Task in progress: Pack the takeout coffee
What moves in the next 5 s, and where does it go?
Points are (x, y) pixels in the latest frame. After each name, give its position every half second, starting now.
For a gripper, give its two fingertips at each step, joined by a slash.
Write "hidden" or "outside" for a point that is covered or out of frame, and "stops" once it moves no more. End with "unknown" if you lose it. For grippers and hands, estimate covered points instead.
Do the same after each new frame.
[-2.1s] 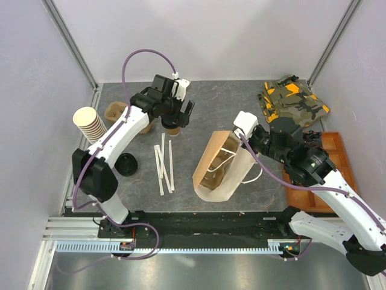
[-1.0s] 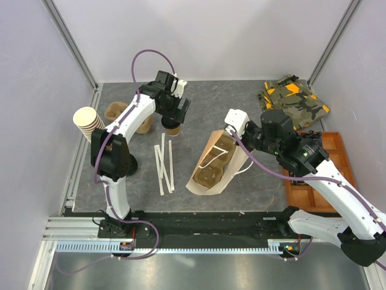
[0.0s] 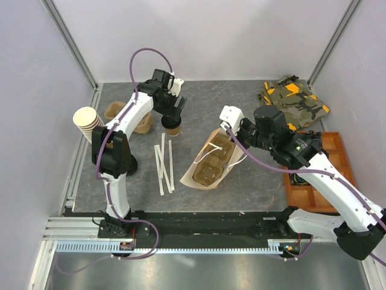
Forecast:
brown coffee cup with black lid: (172, 126) (172, 126) (172, 125) (173, 124) (172, 126) (171, 128) (169, 130) (170, 124) (172, 110) (165, 106) (169, 120)
brown paper bag with white handles: (213, 159) (213, 159) (212, 159) (212, 159) (212, 159) (212, 159) (211, 158) (213, 162) (211, 162) (209, 165) (207, 167)
brown pulp cup carrier: (213, 161) (213, 161) (213, 161) (213, 161) (213, 160) (213, 160) (212, 160) (211, 162) (209, 164) (207, 169) (206, 173)
robot's left gripper: (164, 113)/(178, 119) (166, 115)/(178, 121) (167, 114)/(179, 120) (166, 114)/(179, 121) (167, 115)/(179, 121) (166, 115)/(179, 121) (164, 119)/(176, 126) (164, 114)/(176, 121) (165, 102)/(177, 110) (152, 88)/(165, 104) (154, 115)/(161, 139)
robot's right gripper: (228, 133)/(228, 133) (227, 132)/(227, 132) (227, 132)/(227, 132) (227, 132)/(227, 132) (227, 132)/(227, 132) (226, 131)/(226, 131) (225, 131)/(225, 131) (222, 132)/(222, 132) (218, 133)/(218, 133) (217, 135)/(217, 135) (213, 137)/(213, 137)

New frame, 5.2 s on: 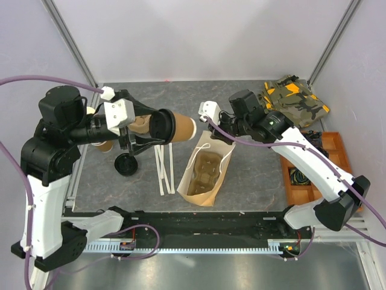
brown coffee cup with black lid: (173, 127) (193, 144) (200, 149) (202, 153) (203, 154) (204, 154) (205, 155) hidden hidden hidden hidden
brown paper bag with white handles: (206, 168) (206, 167) (205, 168) (203, 169) (200, 170) (199, 170) (199, 171) (199, 172) (200, 172) (200, 174) (201, 176)
brown pulp cup carrier: (205, 173) (204, 174) (203, 175) (200, 176) (197, 176) (196, 177) (196, 178) (197, 180) stops
robot's left gripper: (160, 114)/(165, 139) (187, 132)/(185, 160) (192, 134)/(189, 158) (204, 144)/(197, 167) (205, 147)/(197, 169) (206, 155)/(198, 174) (208, 157)/(200, 176) (208, 160)/(200, 177) (212, 157)/(204, 174) stops
robot's right gripper: (212, 137)/(212, 137) (210, 135)/(210, 135) (210, 137)/(210, 137) (208, 136)/(208, 136) (209, 137)/(209, 137) (208, 138)/(208, 138) (205, 140)/(205, 140) (206, 141)/(206, 141) (208, 145)/(208, 145) stops

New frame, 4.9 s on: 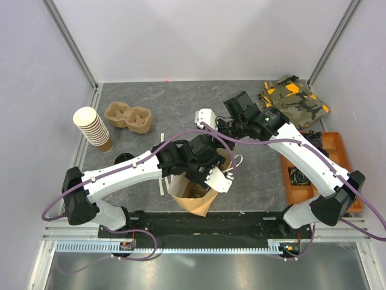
robot's left gripper: (211, 158)/(203, 175) (212, 158)/(204, 174) (212, 159)/(203, 175) (213, 159)/(205, 175) (213, 157)/(204, 172) (212, 153)/(203, 168) (211, 155)/(201, 170) (209, 158)/(199, 173) (205, 159)/(195, 174) (205, 162)/(195, 177) (205, 167)/(195, 182)
robot's right gripper: (211, 147)/(211, 147) (211, 142)/(211, 142) (212, 141)/(212, 141) (212, 142)/(212, 142) (211, 139)/(211, 139) (208, 138)/(208, 138) (209, 142)/(209, 142) (209, 140)/(209, 140) (208, 135)/(208, 135) (211, 136)/(211, 136) (216, 138)/(216, 138)

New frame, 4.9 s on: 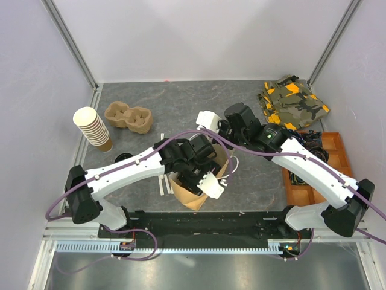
brown paper bag with white handles: (200, 173) (201, 173) (202, 172) (202, 171) (199, 171) (194, 172) (190, 171) (188, 169) (188, 167) (188, 162) (189, 161)
robot's left gripper: (204, 167)/(194, 181) (207, 168)/(196, 182) (210, 167)/(199, 182) (210, 166)/(200, 181) (206, 159)/(198, 175) (206, 160)/(197, 176) (200, 150)/(193, 167) (202, 152)/(194, 169) (201, 150)/(194, 166) (198, 144)/(194, 160) (196, 146)/(193, 162)
robot's right gripper: (214, 138)/(214, 138) (217, 138)/(217, 138) (219, 137)/(219, 137) (216, 135)/(216, 135) (212, 136)/(212, 136) (208, 137)/(208, 137) (206, 143)/(206, 143) (203, 145)/(203, 145) (205, 141)/(205, 141) stops

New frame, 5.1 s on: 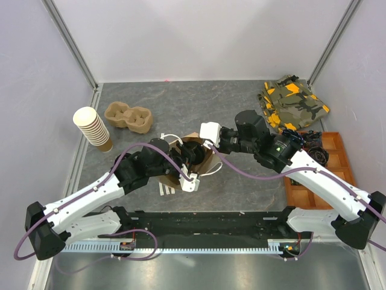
brown paper bag with white handles: (189, 161) (190, 161) (191, 160) (193, 159) (196, 158) (196, 154) (196, 150) (195, 148) stops
robot's left gripper: (196, 147)/(192, 163) (196, 150)/(191, 166) (199, 148)/(195, 164) (203, 146)/(198, 163) (203, 145)/(198, 161) (204, 146)/(199, 161) (206, 142)/(200, 157) (206, 142)/(201, 157) (207, 141)/(201, 156) (206, 139)/(200, 154) (205, 137)/(198, 156)
robot's right gripper: (204, 140)/(204, 140) (204, 144)/(204, 144) (205, 144)/(205, 144) (208, 144)/(208, 144) (213, 141)/(213, 141) (218, 139)/(221, 136) (219, 135)/(223, 131) (222, 131)/(224, 130) stops

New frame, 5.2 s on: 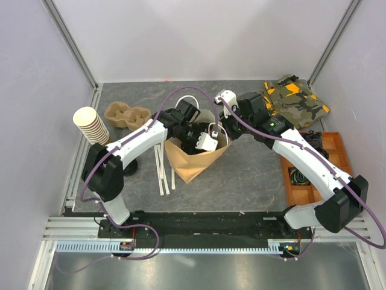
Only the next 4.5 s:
brown coffee cup with black lid: hidden hidden hidden (204, 146) (204, 146) (204, 147) (204, 150) (205, 155) stops
brown paper bag with white handles: (197, 147) (196, 146) (196, 146) (197, 147) (197, 148) (197, 150) (199, 152) (201, 157) stops
brown pulp cup carrier: hidden hidden hidden hidden hidden hidden (199, 157) (200, 163) stops
robot's left gripper: (204, 137)/(197, 156) (204, 134)/(197, 154) (204, 132)/(197, 152) (204, 130)/(196, 151) (204, 126)/(196, 147) (206, 119)/(198, 141) (203, 108)/(202, 132) (200, 93)/(205, 119) (189, 69)/(202, 95) (175, 65)/(192, 85)
robot's right gripper: (222, 131)/(222, 131) (221, 130)/(221, 130) (221, 129)/(221, 129) (221, 129)/(221, 129) (222, 127)/(222, 127) (222, 126)/(222, 126) (223, 129)/(223, 129) (223, 132)/(223, 132) (220, 130)/(220, 130) (216, 128)/(220, 115)

